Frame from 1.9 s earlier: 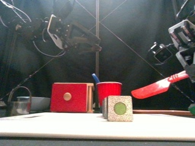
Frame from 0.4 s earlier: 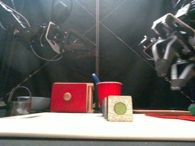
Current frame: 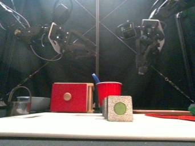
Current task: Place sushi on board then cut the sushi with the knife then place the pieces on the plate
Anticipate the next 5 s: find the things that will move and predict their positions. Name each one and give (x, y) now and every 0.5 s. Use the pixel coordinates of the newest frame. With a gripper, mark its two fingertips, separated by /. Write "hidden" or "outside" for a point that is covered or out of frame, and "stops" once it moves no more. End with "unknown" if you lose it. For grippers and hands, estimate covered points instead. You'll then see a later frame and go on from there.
sushi piece with red centre: (110, 108) (110, 108) (110, 108) (111, 108) (111, 108) (115, 107) (135, 102) (146, 100) (142, 105) (140, 107) (140, 107)
left gripper: (96, 54)/(96, 48) (89, 61)/(90, 54) (82, 65)/(84, 59) (82, 66)/(83, 59) (81, 66)/(82, 60) (80, 67)/(81, 61) (80, 67)/(81, 61) (81, 65)/(82, 59) (82, 61)/(83, 55) (84, 57)/(85, 51) (86, 55)/(86, 49)
right gripper: (141, 73)/(139, 67) (120, 87)/(119, 83) (110, 98)/(109, 95) (111, 101)/(110, 99) (111, 104)/(110, 102) (115, 105)/(115, 104) (134, 100)/(137, 99) (143, 98)/(149, 98) (139, 101)/(149, 101) (130, 100)/(138, 100) (118, 94)/(116, 93)

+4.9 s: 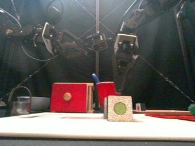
sushi piece with green centre: hidden hidden (113, 108) (131, 105) (157, 100) (153, 104) (151, 107) stops
left gripper: (87, 54)/(87, 47) (82, 61)/(83, 54) (79, 66)/(80, 60) (79, 66)/(80, 60) (78, 66)/(80, 60) (78, 66)/(80, 60) (78, 66)/(80, 60) (79, 66)/(80, 60) (78, 67)/(80, 61) (78, 69)/(80, 63) (78, 69)/(80, 63)
right gripper: (118, 93)/(117, 92) (115, 98)/(114, 97) (112, 103)/(111, 103) (129, 103)/(131, 102) (154, 99)/(160, 99) (150, 104)/(157, 105) (151, 103)/(160, 104) (137, 92)/(138, 90) (116, 94)/(115, 92) (115, 102)/(113, 100) (118, 106)/(115, 104)

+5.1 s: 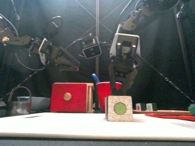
sushi piece with red centre: (116, 108) (161, 98) (163, 103) (164, 106) stops
sushi piece with green centre: (120, 109) (120, 109) (120, 109) (120, 109) (120, 109) (120, 109) (121, 108) (122, 108) (123, 108) (161, 101) (181, 97)
left gripper: (78, 69)/(80, 63) (78, 69)/(79, 63) (78, 65)/(79, 59) (78, 64)/(78, 57) (77, 63)/(78, 57) (78, 62)/(79, 55) (78, 62)/(80, 55) (78, 62)/(80, 56) (78, 63)/(80, 56) stops
right gripper: (118, 106)/(116, 105) (160, 97)/(163, 95) (161, 103)/(167, 102) (161, 107)/(171, 106) (166, 97)/(162, 96) (138, 93)/(134, 90) (123, 96)/(121, 93) (123, 102)/(121, 99) (124, 108)/(122, 105) (160, 101)/(162, 99) (179, 97)/(186, 96)

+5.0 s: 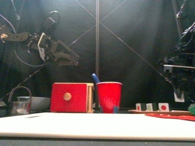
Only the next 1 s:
sushi piece with green centre: (181, 97) (178, 104) (176, 107)
right gripper: (179, 97)/(186, 96) (176, 105)/(185, 104) (172, 102)/(183, 102)

